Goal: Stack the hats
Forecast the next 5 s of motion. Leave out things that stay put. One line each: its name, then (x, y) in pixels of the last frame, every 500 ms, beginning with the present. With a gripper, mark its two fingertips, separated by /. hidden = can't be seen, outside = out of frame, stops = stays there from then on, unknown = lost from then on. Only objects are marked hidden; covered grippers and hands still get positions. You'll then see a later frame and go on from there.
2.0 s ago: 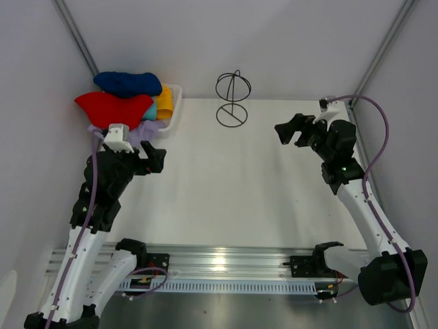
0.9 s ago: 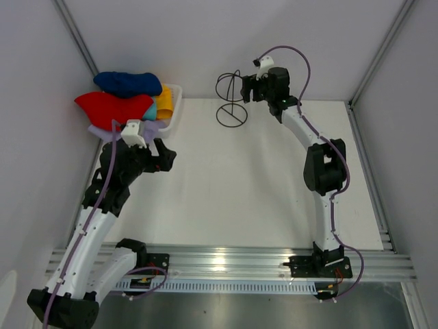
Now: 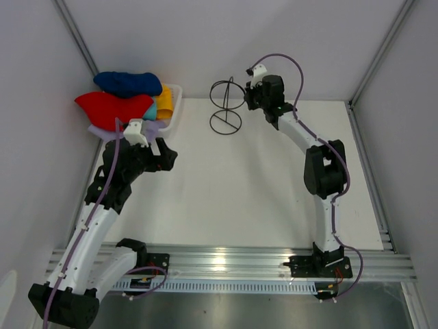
black wire hat stand: (227, 106) (227, 119) (227, 132) (227, 138) (227, 138) (230, 154) (232, 169) (236, 181) stops
robot's left gripper: (153, 152)/(176, 153) (151, 151)/(174, 153) (153, 152)/(176, 154) (154, 152)/(176, 155) (153, 152)/(176, 155) (152, 152)/(174, 153) (152, 153)/(175, 155) (149, 154)/(172, 156) (147, 156)/(170, 156) (121, 133)/(144, 120) (108, 130)/(122, 113)
robot's right gripper: (244, 98)/(244, 98) (239, 125)/(239, 125) (243, 137)/(243, 137) (237, 140)/(251, 132) (238, 129)/(240, 128) (244, 141)/(244, 141) (247, 169)/(247, 169) (244, 179)/(247, 176) (238, 179)/(256, 166) (278, 133)/(303, 131) (270, 127)/(291, 128)

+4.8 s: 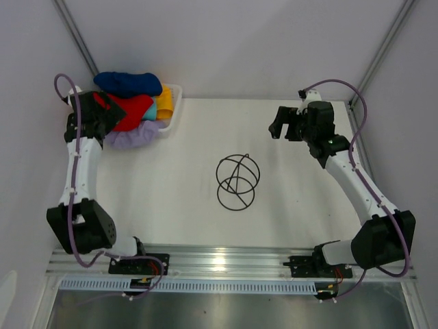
red bucket hat: (114, 110) (114, 110) (116, 111) (164, 121) (203, 134) (216, 145) (212, 150) (231, 168) (247, 179) (248, 185) (245, 184)
robot's left gripper: (105, 130)/(122, 113) (116, 129)/(127, 114) (119, 121)/(119, 121) (139, 98)/(139, 98) (196, 131)/(196, 131) (210, 142)/(210, 142) (200, 146)/(200, 146) (208, 152)/(209, 153) (207, 146)/(216, 149) (206, 149)/(215, 151) (201, 158)/(210, 158)
robot's right gripper: (271, 127)/(293, 128) (269, 123)/(291, 124) (268, 116)/(289, 117) (265, 106)/(285, 105) (250, 122)/(265, 110) (231, 147)/(238, 141) (224, 147)/(224, 147) (250, 159)/(250, 159) (276, 171)/(276, 171) (272, 189)/(272, 189) (269, 190)/(269, 190)

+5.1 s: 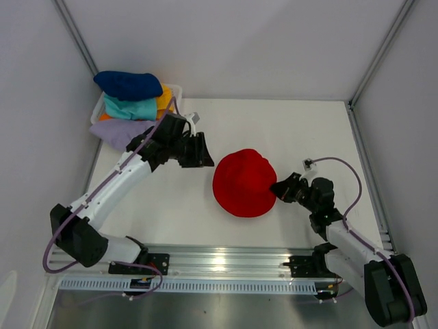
lavender bucket hat: (128, 133) (128, 133) (128, 133) (128, 133) (128, 133) (129, 133) (135, 122) (182, 138) (215, 148) (236, 171) (236, 171)
robot's left gripper: (204, 165)/(213, 164) (199, 191)/(215, 183) (159, 154)/(177, 142) (104, 135)/(121, 118) (120, 147)/(134, 131) (138, 141)/(138, 141) (128, 124)/(128, 124) (177, 116)/(177, 116) (210, 137)/(210, 137) (246, 151)/(246, 151) (249, 165)/(249, 165)
robot's right gripper: (269, 185)/(269, 185) (269, 175)/(282, 178) (287, 153)/(305, 160) (282, 120)/(300, 125) (277, 119)/(294, 124) (277, 117)/(294, 122) (274, 115)/(289, 120) (254, 112)/(267, 108) (263, 117)/(278, 116) (287, 138)/(303, 145) (279, 158)/(293, 166)

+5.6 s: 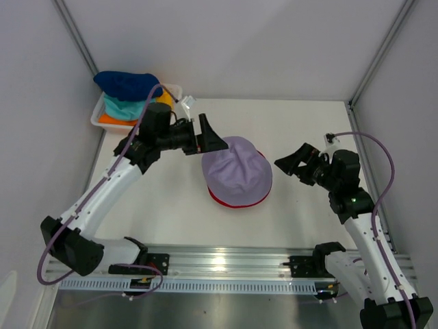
robot's left gripper: (212, 149)/(228, 146) (189, 164)/(200, 157) (202, 158)/(208, 150) (209, 154)/(210, 153) (204, 159)/(204, 159) (211, 171)/(211, 171) (202, 176)/(210, 173) (192, 170)/(204, 166) (166, 149)/(186, 142) (148, 141)/(171, 133) (148, 143)/(171, 136)
robot's right gripper: (276, 161)/(291, 168) (271, 162)/(283, 168) (260, 161)/(270, 166) (259, 159)/(270, 163) (259, 159)/(270, 164) (259, 159)/(268, 163) (259, 164)/(266, 167) (258, 174)/(259, 174) (266, 173)/(276, 176) (266, 163)/(278, 172) (262, 178)/(270, 188)

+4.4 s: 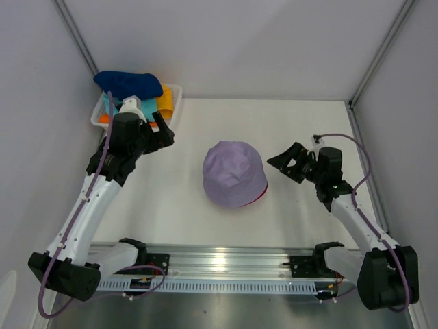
dark blue bucket hat: (128, 85) (128, 85) (128, 85) (128, 85) (128, 85) (128, 85) (129, 85) (130, 85) (132, 84) (177, 105) (212, 148)
robot's left gripper: (148, 140)/(171, 133) (148, 143)/(171, 136) (147, 144)/(170, 136) (147, 144)/(171, 137) (142, 145)/(166, 136) (117, 127)/(134, 111) (123, 105)/(134, 89) (127, 80)/(128, 79) (124, 80)/(124, 80) (165, 79)/(165, 79) (208, 133)/(208, 133)
robot's right gripper: (268, 160)/(280, 169) (262, 178)/(270, 187) (262, 176)/(264, 180) (261, 182)/(261, 182) (257, 174)/(265, 184) (292, 158)/(308, 171) (284, 147)/(300, 158) (283, 141)/(298, 153) (281, 125)/(297, 135) (282, 108)/(295, 115) (278, 127)/(287, 132)

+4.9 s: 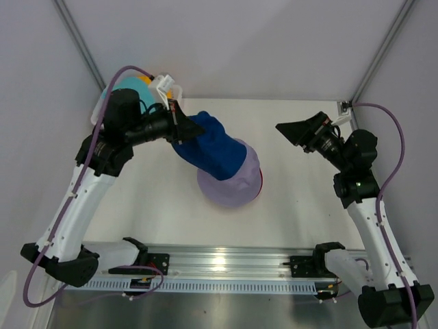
dark blue bucket hat: (209, 146) (232, 163) (234, 169) (234, 171) (233, 171) (233, 170) (232, 170) (232, 170) stops
robot's left gripper: (204, 129)/(204, 129) (226, 143)/(226, 143) (237, 152)/(237, 152) (242, 160)/(242, 160) (226, 154)/(246, 161) (173, 144)/(191, 138) (182, 167)/(193, 158) (193, 163)/(199, 157) (198, 164)/(203, 159) (204, 157)/(204, 157) (199, 162)/(199, 162)
robot's right gripper: (278, 124)/(287, 129) (264, 150)/(272, 157) (259, 162)/(266, 172) (272, 165)/(281, 178) (266, 174)/(274, 184) (264, 167)/(269, 174) (265, 172)/(265, 172) (263, 174)/(263, 174) (263, 175)/(263, 175) (264, 176)/(264, 176) (263, 179)/(263, 179)

